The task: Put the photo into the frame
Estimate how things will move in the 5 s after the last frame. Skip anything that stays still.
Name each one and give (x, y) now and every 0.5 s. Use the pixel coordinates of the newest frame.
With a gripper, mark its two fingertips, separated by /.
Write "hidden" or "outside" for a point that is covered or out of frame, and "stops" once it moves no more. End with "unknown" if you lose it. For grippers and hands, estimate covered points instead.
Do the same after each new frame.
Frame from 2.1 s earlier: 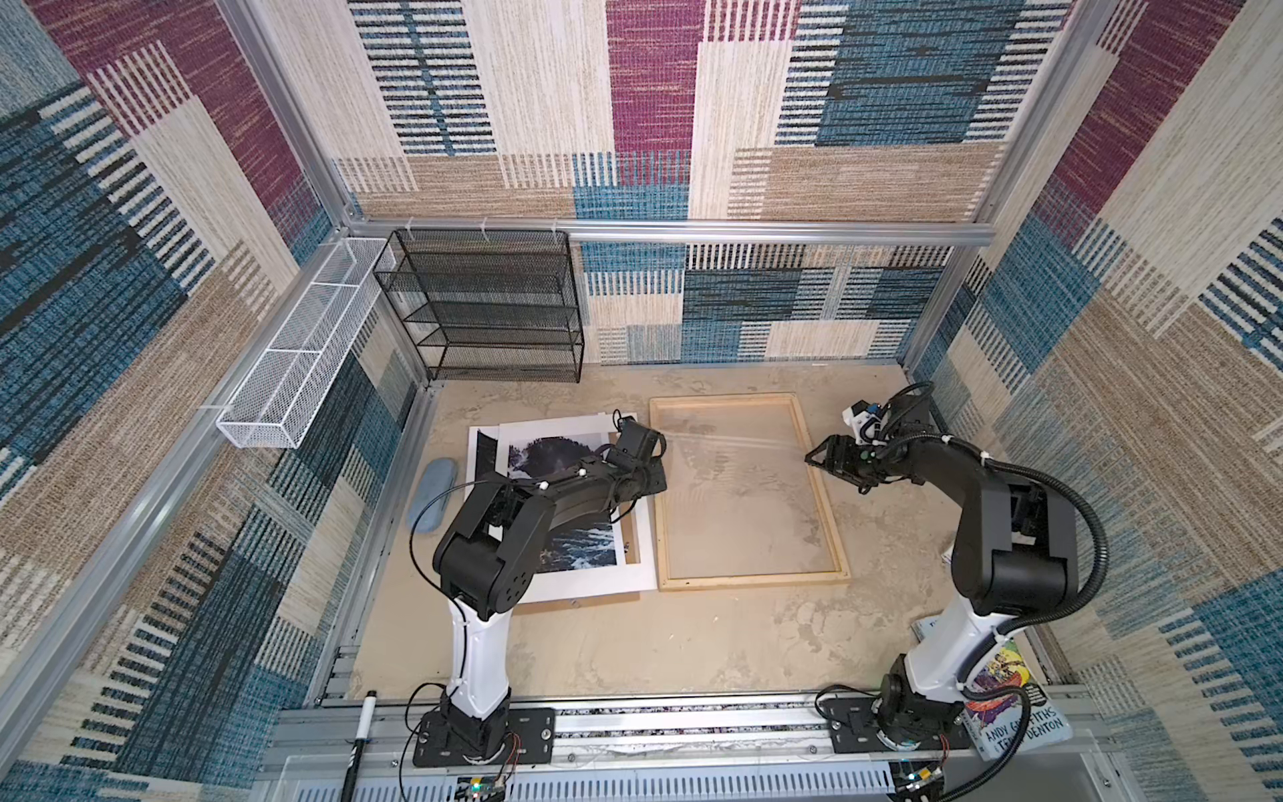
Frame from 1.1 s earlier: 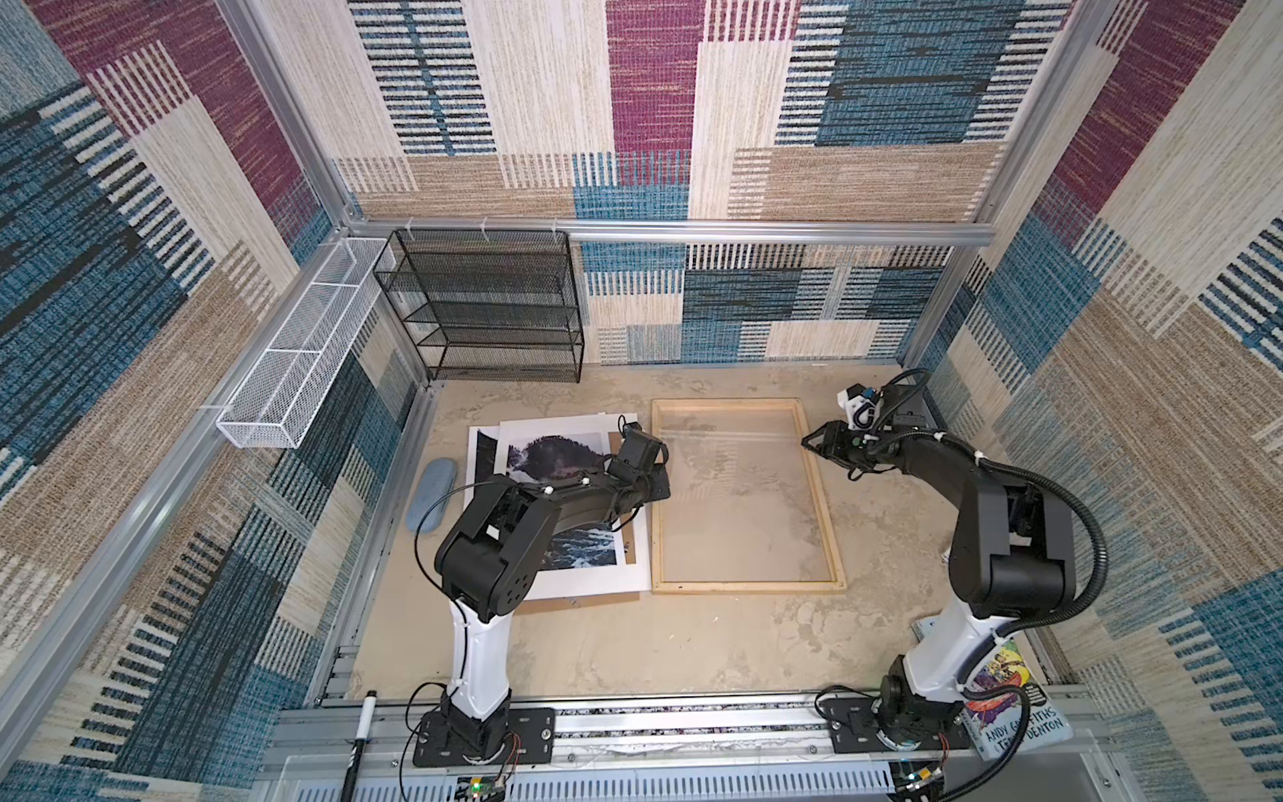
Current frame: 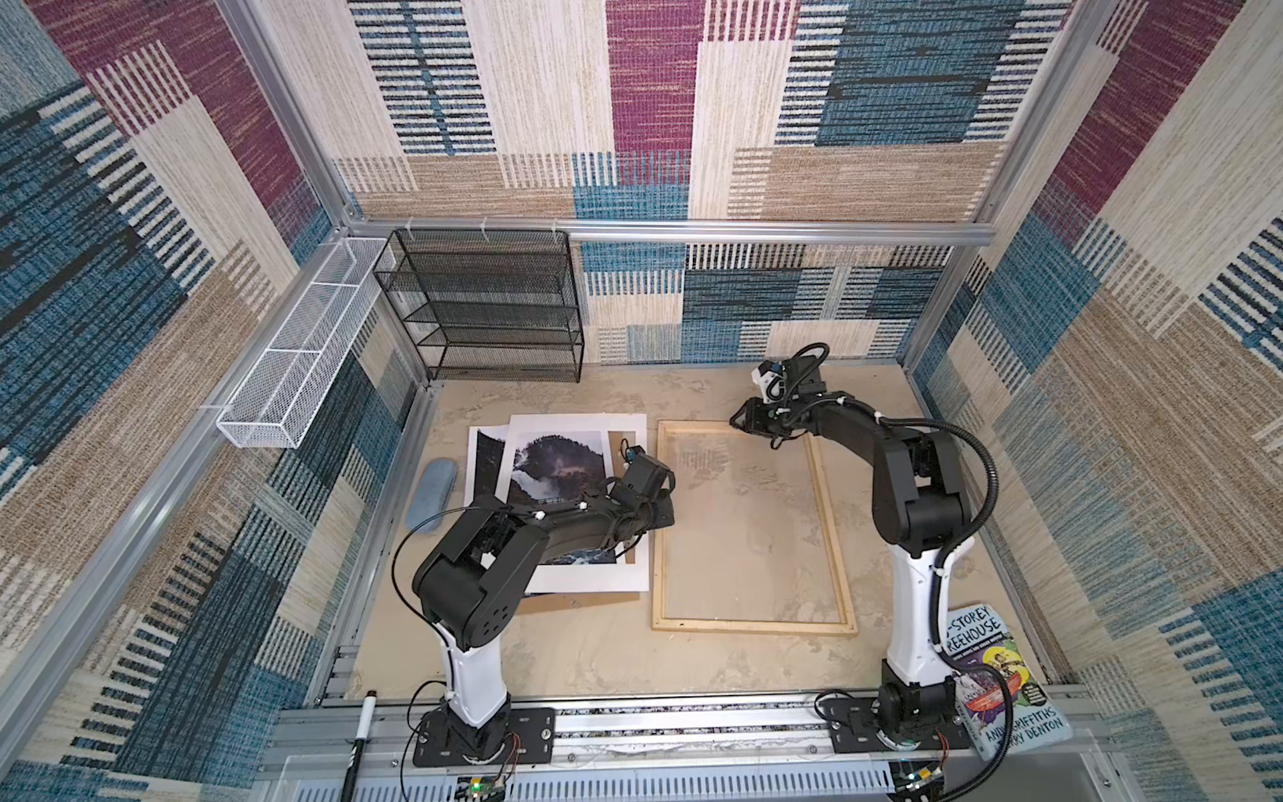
robot's right gripper: (733, 420)/(744, 423) (691, 415)/(702, 416) (688, 422)/(699, 423) (691, 432)/(701, 433) (682, 432)/(692, 434) (668, 433)/(675, 434) (662, 434)/(668, 435) (676, 424)/(683, 425) (745, 444)/(754, 447) (786, 445)/(804, 451) (804, 451)/(834, 463)

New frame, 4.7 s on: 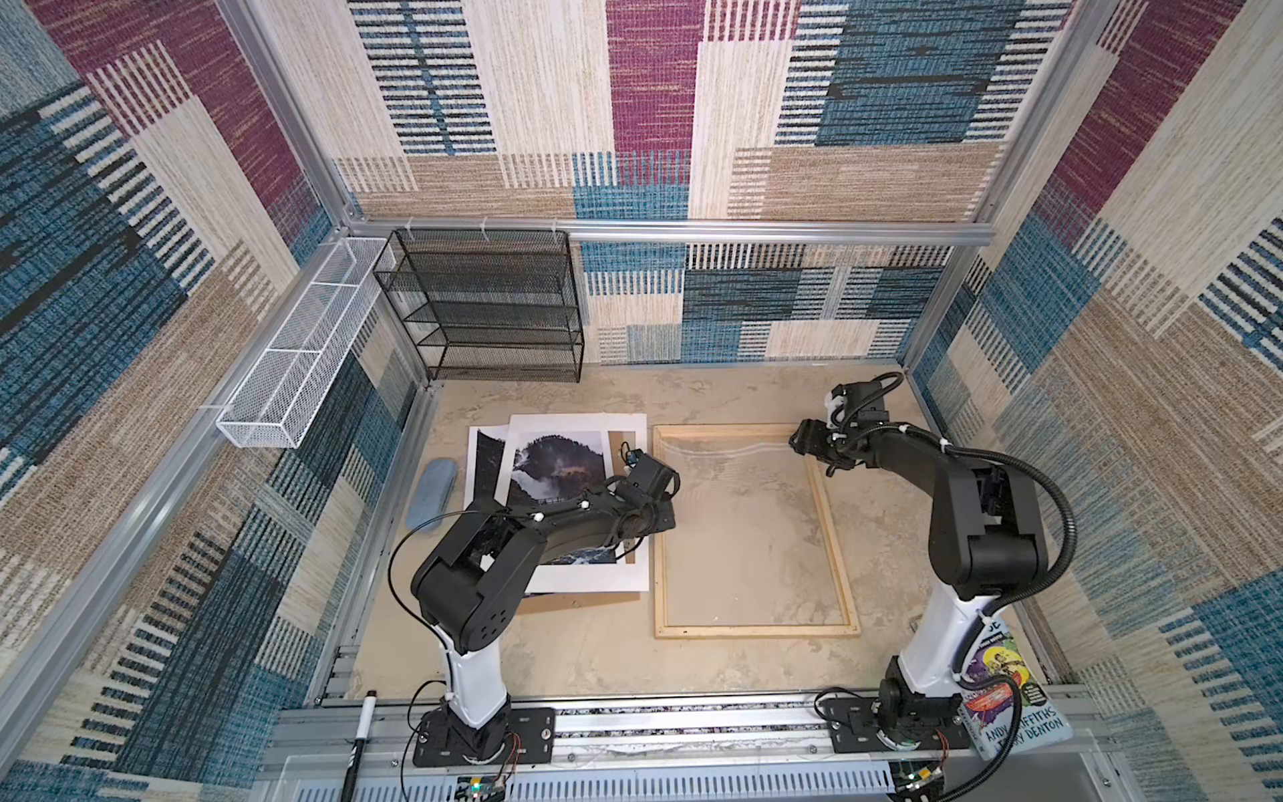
wooden picture frame: (744, 527) (742, 501) (736, 485) (744, 485) stops
robot's left gripper: (653, 514)/(660, 513) (654, 497)/(661, 495) (652, 476)/(661, 474) (662, 473)/(673, 471) (646, 465)/(660, 463) (602, 504)/(617, 501) (590, 515)/(604, 511) (597, 514)/(611, 511) stops
robot's right gripper: (793, 441)/(820, 451) (807, 452)/(836, 464) (804, 457)/(833, 470) (804, 458)/(832, 471) (778, 446)/(804, 455) (656, 458)/(679, 460) (628, 464)/(653, 466) (622, 460)/(649, 461) (618, 460)/(643, 462) (623, 458)/(645, 462) (635, 467)/(659, 469)

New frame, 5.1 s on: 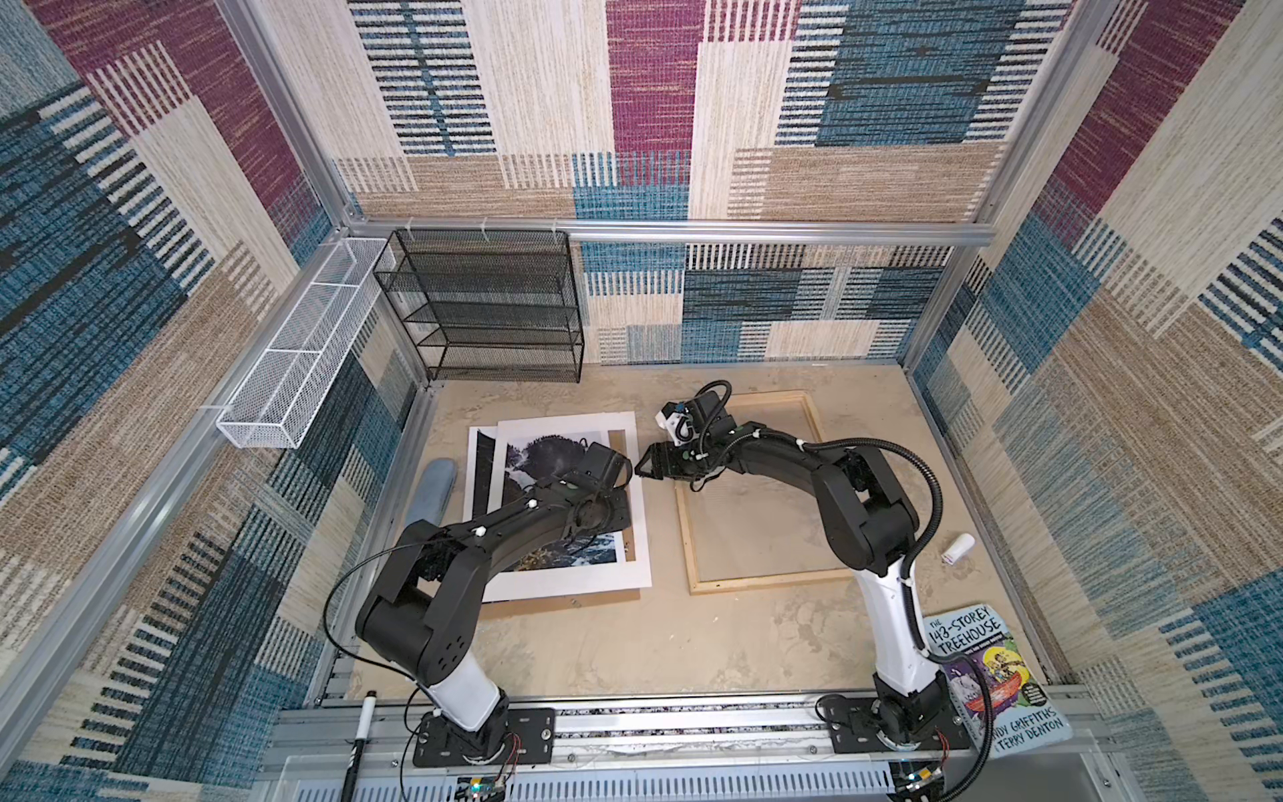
robot's left gripper: (606, 518)/(620, 515) (600, 565)/(614, 563) stops
robot's right gripper: (637, 472)/(662, 473) (651, 514)/(676, 517) (639, 564)/(667, 570) (633, 568)/(661, 578) (634, 556)/(660, 568) (633, 556)/(657, 568) (633, 550)/(655, 562) (634, 551)/(654, 561) (639, 553)/(652, 559) (634, 548)/(643, 553) (636, 547)/(637, 548)

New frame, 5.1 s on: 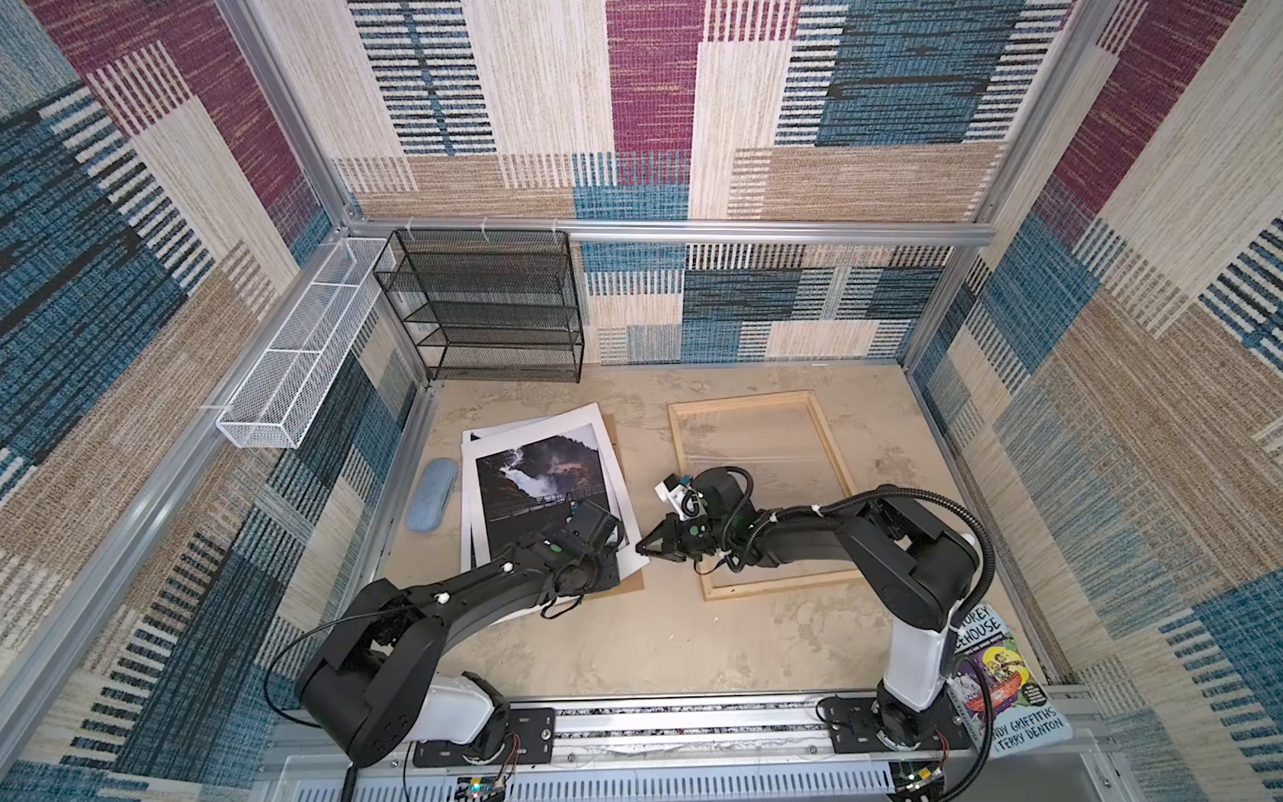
white mat border: (545, 499) (563, 491) (611, 463) (673, 446) (688, 442) (693, 443) (699, 445) (705, 448) (711, 458) (723, 464) (730, 466)
robot's left gripper: (597, 575)/(608, 573) (589, 567)/(604, 564) (571, 545)/(589, 542) (627, 541)/(643, 540) (681, 558)/(696, 559) (693, 557)/(707, 558) (686, 549)/(697, 550) (667, 524)/(681, 526) (613, 486)/(629, 485) (619, 504)/(634, 503) (637, 505)/(651, 503)
robot's right gripper: (638, 548)/(638, 548) (650, 535)/(650, 535) (689, 506)/(689, 506) (752, 496)/(752, 496) (762, 491)/(762, 491) (764, 490)/(764, 490) (762, 490)/(763, 490) (768, 483)/(769, 483) (781, 514)/(781, 514) (799, 525)/(800, 525) (802, 528)/(803, 528)

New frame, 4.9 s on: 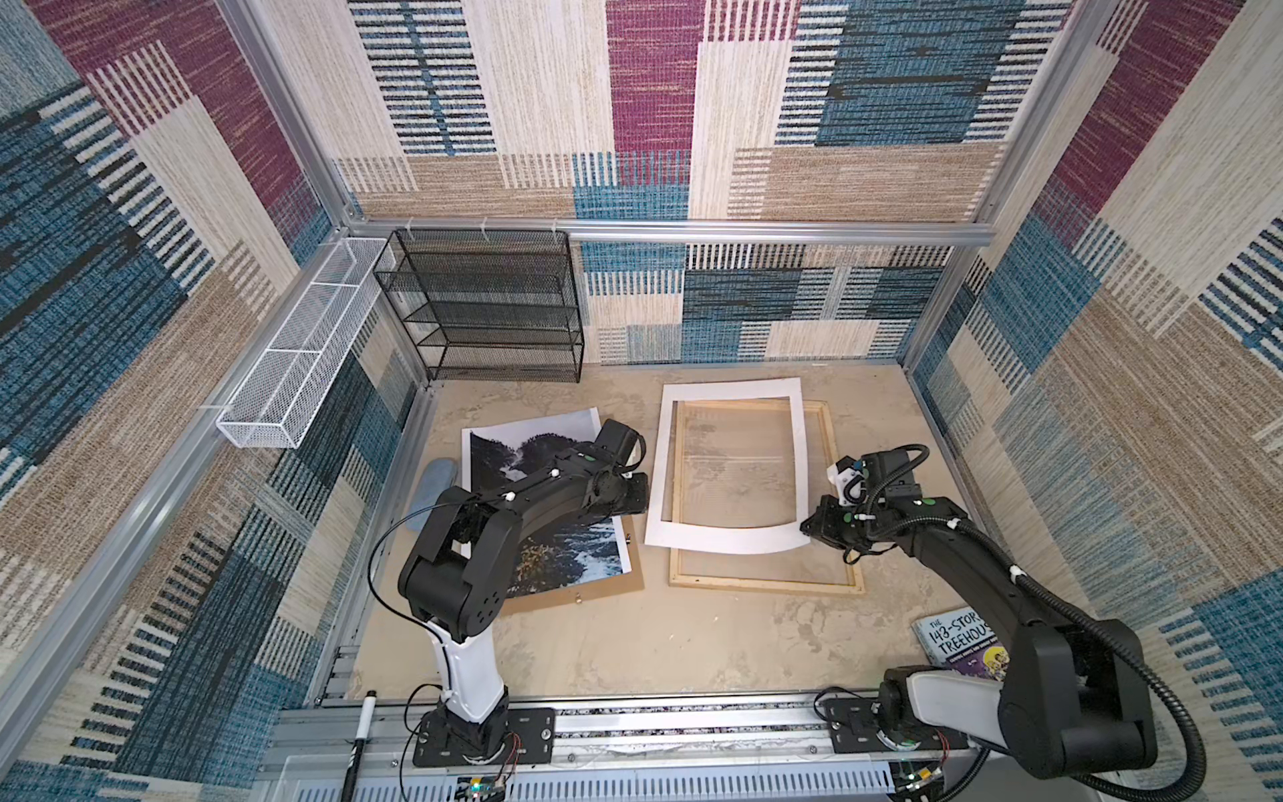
white mat border: (730, 465) (732, 468) (735, 470) (738, 477) (740, 482) (746, 487) (755, 491) stops
robot's left gripper: (632, 504)/(646, 503) (648, 514)/(661, 512) (656, 516)/(661, 515) (660, 522)/(661, 522) (666, 526)/(667, 526) (668, 522)/(669, 522) (685, 534)/(686, 534) stops
robot's right gripper: (802, 527)/(803, 527) (802, 529)/(803, 529) (802, 528)/(805, 529) (791, 522)/(818, 535) (800, 512)/(838, 531) (801, 501)/(840, 520) (801, 481)/(839, 500) stops

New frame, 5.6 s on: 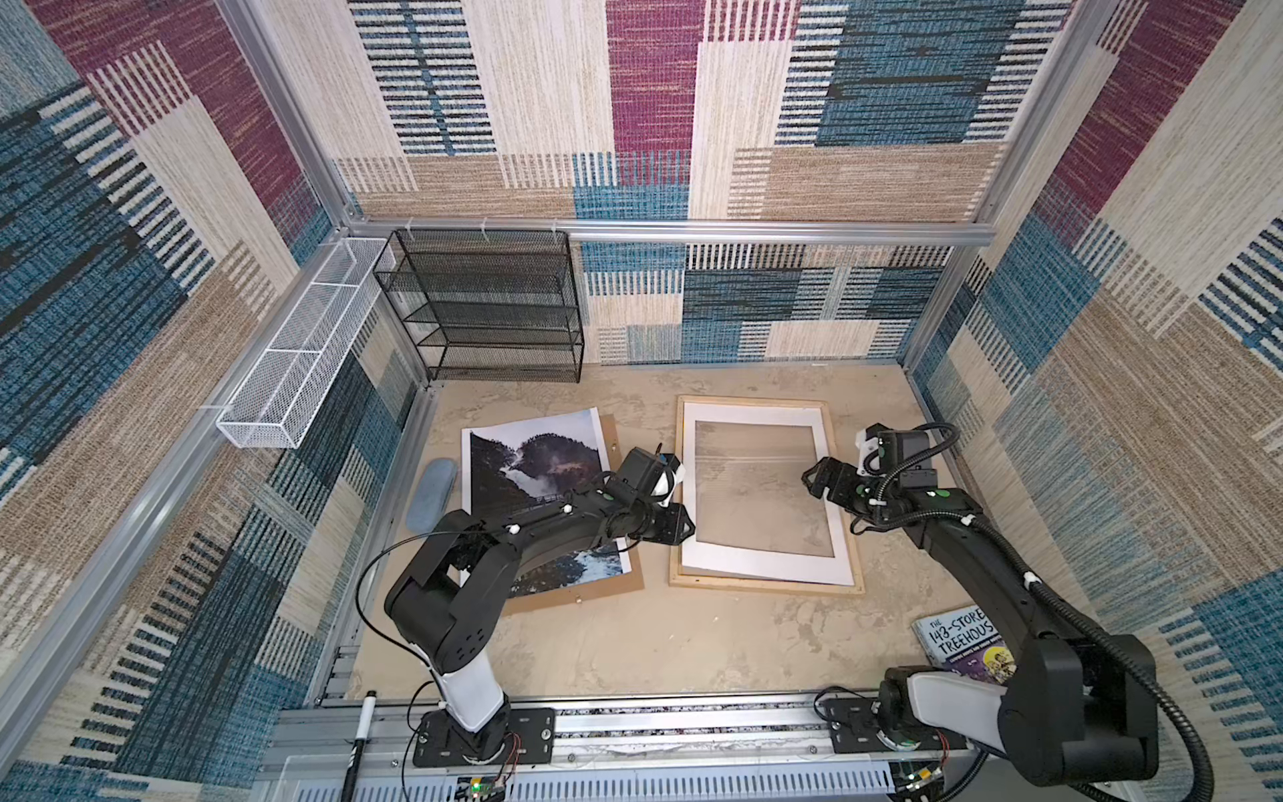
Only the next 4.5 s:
robot's left gripper: (682, 529)/(694, 530) (677, 529)/(689, 530) (639, 529)/(652, 529) (585, 528)/(599, 525) (554, 550)/(569, 545) stops
robot's right gripper: (805, 476)/(844, 496) (805, 477)/(844, 496) (788, 484)/(821, 499) (710, 480)/(740, 487) (630, 487)/(657, 489) (603, 502)/(626, 502) (597, 506)/(618, 507) (592, 508)/(610, 511) stops

